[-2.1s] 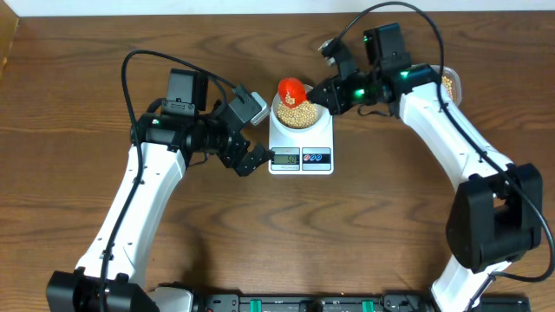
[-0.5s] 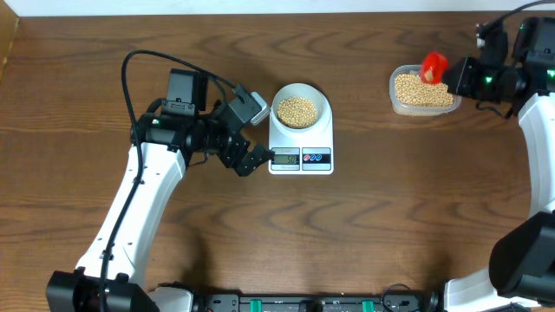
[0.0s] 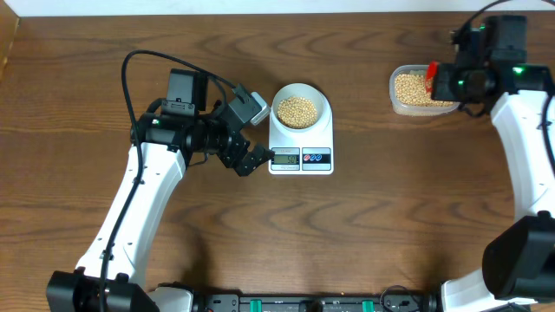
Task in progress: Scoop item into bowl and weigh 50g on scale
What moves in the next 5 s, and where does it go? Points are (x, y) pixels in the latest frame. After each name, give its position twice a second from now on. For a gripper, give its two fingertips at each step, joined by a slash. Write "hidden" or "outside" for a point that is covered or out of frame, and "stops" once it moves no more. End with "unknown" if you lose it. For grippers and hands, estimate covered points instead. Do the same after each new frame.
red plastic scoop: (437, 80) hidden hidden (432, 89) (431, 99) (432, 101) stops
robot's right gripper: (438, 82)/(438, 82) (434, 83)/(434, 83) (440, 82)/(440, 82) (439, 81)/(439, 81) (428, 95)/(428, 95) (417, 83)/(440, 113) (414, 92)/(446, 114) (422, 104)/(461, 120) (430, 107)/(477, 110) (435, 104)/(484, 105) (435, 104)/(484, 105)

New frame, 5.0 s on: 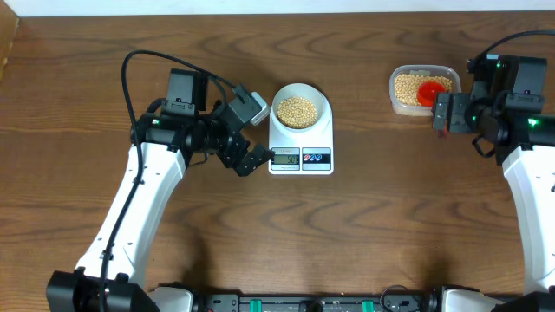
robot's left gripper: (247, 122)/(271, 154) (247, 122)/(271, 154) (247, 122)/(271, 154) (240, 121)/(266, 153) (230, 137)/(257, 171) (196, 146)/(235, 173) (143, 146)/(195, 152) (129, 167)/(180, 161) (141, 178)/(184, 168) (145, 181)/(188, 172) (147, 179)/(192, 173)

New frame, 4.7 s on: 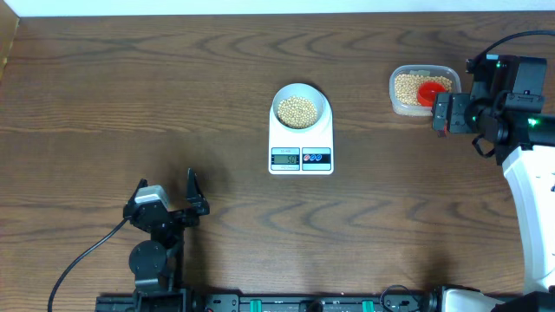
robot's right gripper: (435, 104)/(484, 105) (435, 104)/(484, 105) (435, 104)/(484, 105) (435, 104)/(484, 105) (435, 104)/(484, 105) (435, 101)/(485, 101) (430, 106)/(480, 105) (422, 152)/(472, 150) (419, 170)/(468, 167) (418, 176)/(469, 170) (419, 175)/(470, 170)

